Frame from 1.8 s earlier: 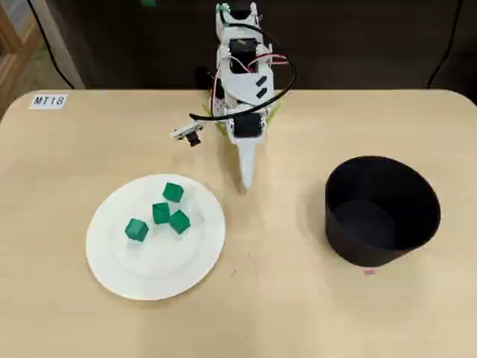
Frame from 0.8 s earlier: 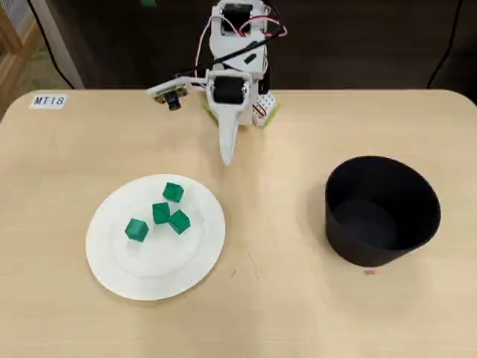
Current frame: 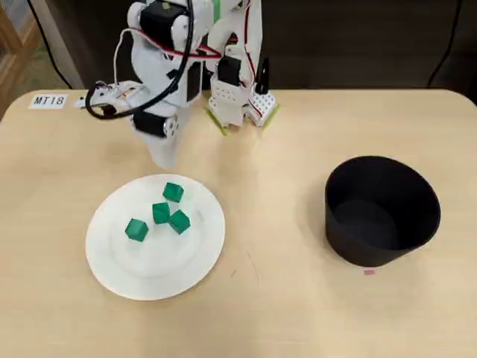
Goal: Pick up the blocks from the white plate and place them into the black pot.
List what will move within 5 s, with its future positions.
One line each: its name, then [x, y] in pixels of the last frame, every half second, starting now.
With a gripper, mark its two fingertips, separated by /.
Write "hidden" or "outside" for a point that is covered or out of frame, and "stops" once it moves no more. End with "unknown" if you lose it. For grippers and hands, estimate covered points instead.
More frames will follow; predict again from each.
green cube: [136, 230] [136, 230] [136, 230] [136, 230] [136, 230] [137, 230] [184, 218] [256, 203] [392, 185] [387, 219] [384, 239]
gripper: [168, 168]/[168, 168] [153, 174]/[153, 174] [152, 180]/[144, 193] [152, 197]/[134, 221] [146, 209]/[123, 237] [144, 223]/[125, 247] [137, 231]/[129, 241] [271, 205]/[271, 214] [388, 189]/[398, 194] [380, 198]/[405, 215] [325, 188]/[325, 188]

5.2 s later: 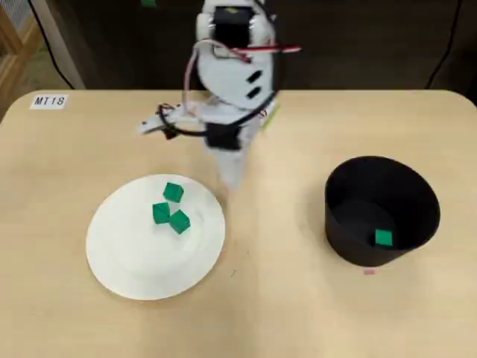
green cube: [180, 222] [180, 222] [180, 222] [180, 222] [180, 222] [181, 220] [186, 218] [187, 228] [365, 183] [384, 200] [354, 224]
gripper: [230, 189]/[230, 189] [186, 191]/[186, 191] [181, 209]/[164, 218] [182, 222]/[160, 234] [190, 197]/[169, 212] [192, 199]/[167, 220] [188, 210]/[179, 217] [189, 222]/[179, 229] [362, 178]/[369, 182] [378, 195]/[388, 200] [366, 194]/[384, 206]

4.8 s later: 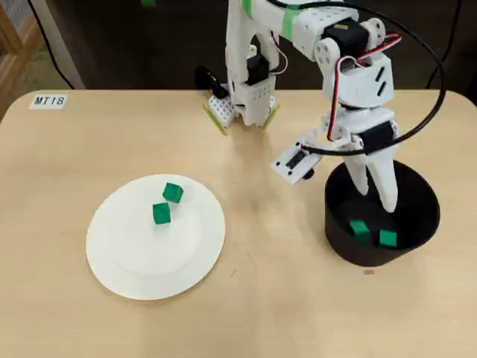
green cube: [359, 230] [347, 214] stops
green cube: [161, 213] [161, 213] [161, 213] [161, 213] [161, 213] [161, 213] [161, 213] [161, 213] [161, 213] [139, 231] [265, 216]
gripper: [367, 194]/[391, 210] [346, 210]/[346, 210] [209, 215]/[209, 215] [171, 178]/[171, 178] [169, 176]/[160, 177] [167, 184]/[138, 189] [176, 191]/[145, 196] [174, 201]/[146, 207] [168, 209]/[157, 212] [147, 230]/[134, 234] [266, 218]/[268, 222]

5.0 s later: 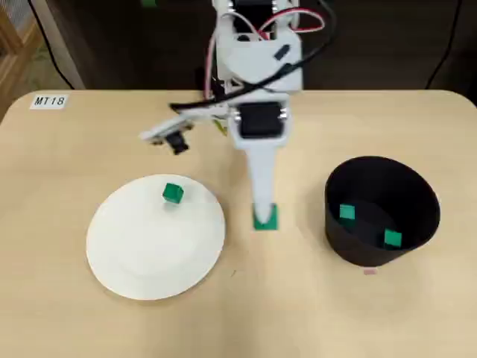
green cube: [265, 216] [399, 184] [378, 188] [365, 230] [362, 240] stops
green cube: [173, 192] [173, 192] [173, 192] [173, 192] [173, 192] [173, 192] [173, 192] [173, 192] [174, 192] [174, 192] [174, 207]
gripper: [266, 218]/[268, 222] [393, 186]/[405, 187] [369, 189]/[380, 192] [367, 188]/[382, 191] [198, 175]/[198, 175] [176, 173]/[176, 173] [172, 178]/[164, 185] [178, 171]/[158, 192] [179, 181]/[160, 204] [180, 189]/[168, 205] [173, 202]/[166, 210]

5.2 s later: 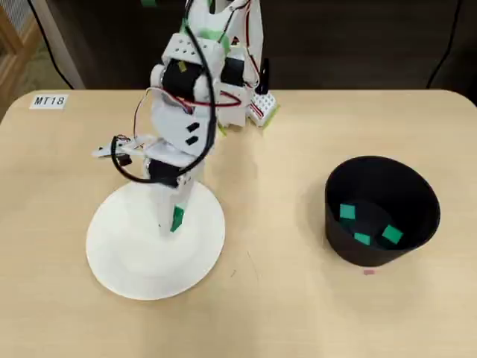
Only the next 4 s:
green cube: [173, 218] [336, 184] [394, 171] [388, 198] [394, 229] stops
gripper: [175, 220]/[168, 227] [338, 193]/[345, 195] [398, 177]/[409, 176] [383, 188]/[410, 189] [326, 200]/[326, 200] [247, 177]/[247, 177] [246, 187]/[246, 187] [251, 187]/[251, 187] [251, 189]/[251, 189]

